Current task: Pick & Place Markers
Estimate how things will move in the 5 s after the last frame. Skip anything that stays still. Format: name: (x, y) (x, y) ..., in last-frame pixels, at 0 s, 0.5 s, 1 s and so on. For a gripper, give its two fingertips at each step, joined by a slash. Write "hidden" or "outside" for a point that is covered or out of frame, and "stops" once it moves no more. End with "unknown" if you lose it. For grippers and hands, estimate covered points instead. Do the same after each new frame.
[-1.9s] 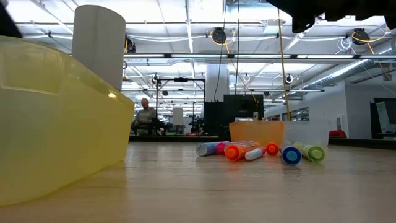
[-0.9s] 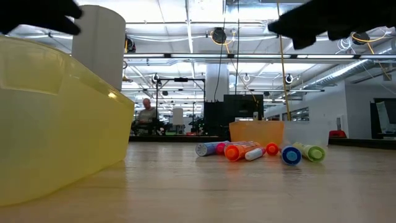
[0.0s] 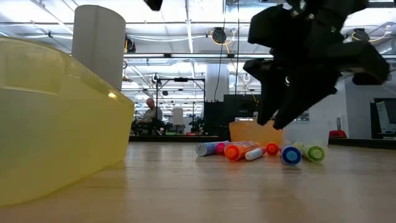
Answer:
white marker with pink cap: (256, 153) (256, 153) (255, 153) (253, 153) (249, 140) (241, 104) (231, 25) (246, 1) (246, 1) (245, 1) (243, 2)
yellow-green highlighter: (309, 152) (310, 152) (311, 152) (315, 152) stops
blue highlighter: (290, 154) (290, 154) (294, 155) (303, 155) stops
light blue marker: (213, 148) (213, 148) (207, 148) (190, 147) (171, 146) (156, 145) (148, 144) (153, 144) (165, 145) (176, 145) (191, 147)
thick orange Sharpie highlighter: (241, 151) (241, 151) (233, 151) (226, 150) (228, 150) (231, 150) stops
robot's left gripper: outside (192, 8)/outside (193, 11)/outside (192, 16)/(189, 4) (192, 17)/(189, 4) (192, 19)/(190, 7) (207, 22)/(205, 10) outside outside outside outside
robot's right gripper: (274, 115)/(263, 113) (272, 129)/(262, 127) (269, 134)/(257, 132) (268, 151)/(257, 148) (264, 150)/(262, 150) (247, 101)/(246, 102) (233, 31)/(233, 32) outside outside stops

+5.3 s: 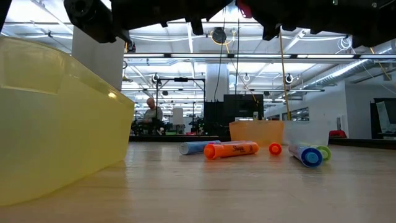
white marker with pink cap: (241, 3) (182, 10) (54, 28) hidden hidden hidden hidden hidden hidden hidden hidden
yellow-green highlighter: (316, 152) (316, 152) (316, 152) (316, 152) (316, 152) (316, 152) (316, 152) (312, 152) (307, 151) (289, 101) (257, 18)
blue highlighter: (305, 155) (305, 155) (305, 155) (305, 155) (305, 155) (305, 155) (305, 155) (287, 154) (256, 152) (261, 152) (279, 153)
light blue marker: (200, 147) (207, 148) (207, 148) (207, 148) (207, 148) (207, 148) (207, 148) (206, 148) (205, 148) (192, 147) (178, 146)
robot's left gripper: outside (193, 2)/outside (50, 39)/(51, 35) outside outside outside outside outside outside outside outside
robot's right gripper: outside/(240, 3) (239, 19)/(237, 30) (243, 16)/(239, 27) (248, 6)/(244, 17) (256, 25)/(250, 34) (275, 27)/(266, 40) (324, 95)/(307, 94) (319, 137)/(303, 134) (333, 155)/(321, 153) (327, 113)/(322, 114) outside

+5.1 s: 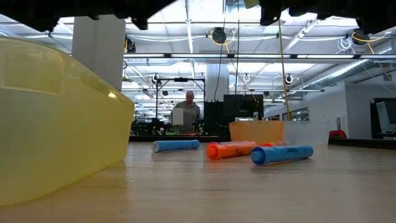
yellow-green highlighter: (251, 2) (248, 3) (244, 3) (239, 2) hidden hidden hidden hidden hidden hidden hidden
blue highlighter: (282, 154) (273, 153) (272, 153) (276, 153) (275, 153) (271, 153) (267, 152) (278, 153) (271, 152) hidden hidden
light blue marker: (176, 146) (173, 146) (178, 146) (187, 147) (194, 147) (199, 148) (204, 148) stops
robot's left gripper: outside outside outside outside outside (46, 43)/(45, 32) (61, 74)/(55, 38) outside outside (203, 17)/outside outside
robot's right gripper: outside outside outside outside (239, 15)/(233, 26) outside/(242, 5) (248, 6)/(244, 15) (281, 100)/(271, 99) (297, 148)/(283, 143) (301, 150)/(296, 149) (255, 5)/(253, 7)

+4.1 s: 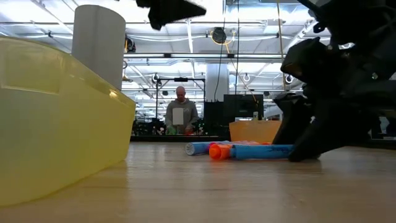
blue highlighter: (268, 152) hidden hidden hidden hidden (264, 1) (264, 2) (267, 2) (217, 2) (174, 10) (147, 13)
robot's left gripper: (206, 8)/outside (203, 18)/outside outside outside outside outside outside outside outside outside (167, 6)/(169, 3)
robot's right gripper: (297, 157)/(282, 152) (299, 141)/(295, 141) outside outside outside outside outside outside (244, 9)/(241, 19) (262, 30)/(261, 36) (268, 32)/(267, 38)

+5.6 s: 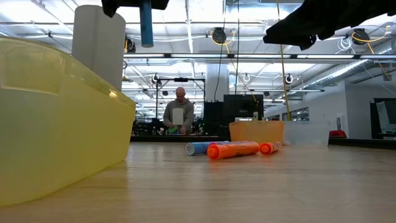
blue highlighter: (145, 14) (108, 53) (67, 42) (59, 42) hidden hidden hidden hidden hidden hidden hidden
thick orange Sharpie highlighter: (233, 150) (233, 150) (233, 150) (233, 150) (233, 150) (233, 150) (230, 150) (231, 150) (239, 151) (256, 152) (273, 153)
slim orange highlighter: (270, 148) (270, 148) (270, 148) (270, 148) (270, 148) (267, 148) (260, 147) (262, 147) (269, 147) (274, 147) (279, 147)
robot's left gripper: (167, 5)/(168, 1) (129, 69)/(132, 65) (97, 62)/(98, 55) (89, 62)/(88, 53) (107, 61)/(99, 37) outside outside (170, 1)/outside (170, 3)/outside (171, 8)/outside (169, 17)/outside
robot's right gripper: (268, 31)/(267, 37) (268, 29)/(267, 36) (267, 29)/(266, 36) (270, 32)/(267, 38) (270, 51)/(268, 55) (271, 118)/(265, 113) (283, 143)/(276, 139) (267, 124)/(267, 123) (268, 131)/(273, 131) (270, 135)/(276, 136) (283, 157)/(285, 153)

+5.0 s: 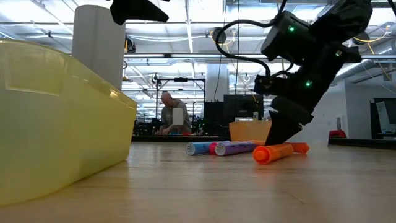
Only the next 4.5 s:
thick orange Sharpie highlighter: (273, 153) (290, 154) (318, 156) (355, 159) hidden hidden hidden hidden hidden hidden
slim orange highlighter: (279, 147) (281, 130) (278, 90) (273, 37) (273, 21) (276, 14) (278, 7) (260, 6) (243, 5) (228, 17)
pink highlighter: (227, 148) (210, 149) (204, 150) stops
robot's left gripper: (169, 17)/outside (171, 35)/(176, 20) (177, 32)/(182, 18) (210, 18)/(218, 3) outside outside outside outside outside outside
robot's right gripper: (283, 157)/(285, 153) (282, 142)/(282, 142) (250, 79)/(250, 79) (256, 31)/(255, 32) outside outside outside (266, 3)/(263, 6) (267, 1)/(260, 11) outside/(260, 9)

